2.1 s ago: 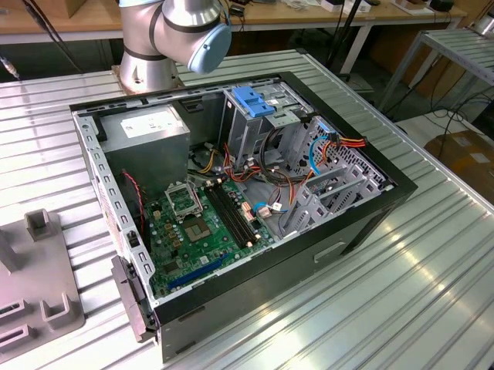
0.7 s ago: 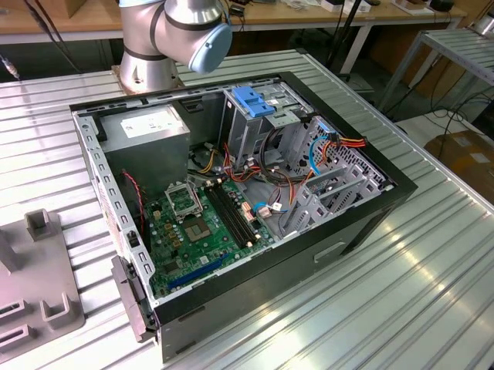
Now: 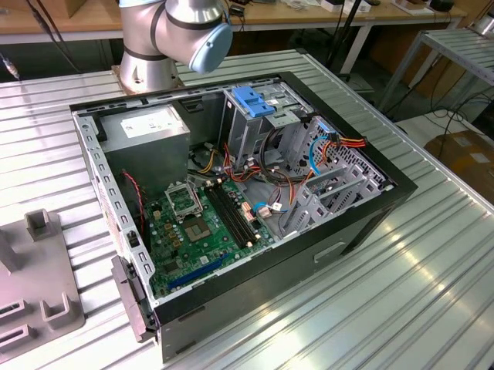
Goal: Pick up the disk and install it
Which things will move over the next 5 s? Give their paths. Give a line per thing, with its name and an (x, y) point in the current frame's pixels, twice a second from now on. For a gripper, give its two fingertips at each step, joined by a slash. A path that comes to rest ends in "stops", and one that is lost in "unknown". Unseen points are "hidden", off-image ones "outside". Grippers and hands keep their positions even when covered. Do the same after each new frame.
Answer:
hard disk in blue caddy: hidden hidden hidden hidden hidden (0, 81) (1, 67) (3, 57) (8, 53) (14, 51) (20, 50)

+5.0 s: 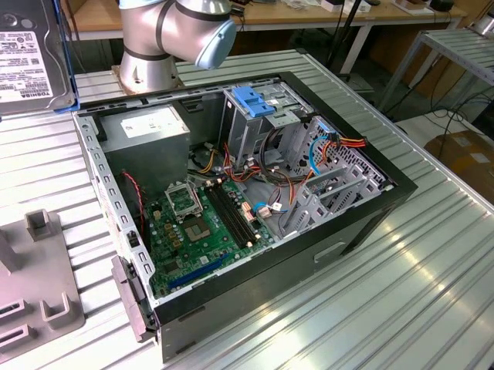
hard disk in blue caddy: (20, 50) (29, 50) (40, 50) (52, 49) (64, 49) (83, 48) (101, 48) (115, 49) (129, 50) (148, 52) (148, 52)
gripper: outside outside outside outside (15, 5)/(19, 20) (43, 4)/(48, 18) (66, 5)/(72, 19) (78, 8)/(84, 22) (107, 12)/(115, 26) (116, 15)/(124, 28) (117, 15)/(125, 28)

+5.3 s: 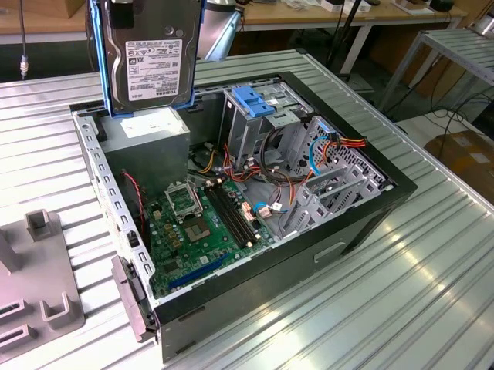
hard disk in blue caddy: (148, 52) (149, 53) (152, 55) (160, 55) (172, 55) (184, 55) (192, 57) (198, 58) (207, 60) (218, 60) (227, 62)
gripper: (117, 15)/(125, 28) (117, 15)/(125, 28) (120, 18)/(128, 32) (123, 20)/(131, 34) (135, 20)/(144, 34) (156, 20)/(165, 33) (164, 21)/(174, 35) (171, 24)/(180, 37) (178, 27)/(188, 40) (193, 27)/(204, 40) (204, 28)/(215, 41)

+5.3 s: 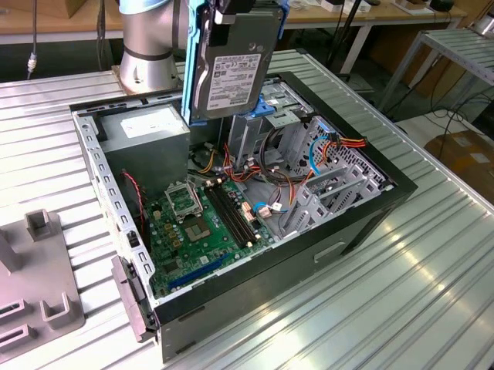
hard disk in blue caddy: (232, 63) (238, 68) (244, 73) (249, 79) (254, 83) (259, 88) (264, 93) (271, 97) (281, 101) (292, 104) (302, 108)
gripper: (207, 31)/(218, 44) (214, 38)/(225, 51) (219, 43)/(230, 56) (224, 48)/(236, 62) (230, 54)/(242, 68) (235, 58)/(247, 73) (240, 64)/(253, 79) (245, 68)/(258, 84) (251, 74)/(264, 90) (258, 80)/(272, 96) (273, 82)/(288, 98)

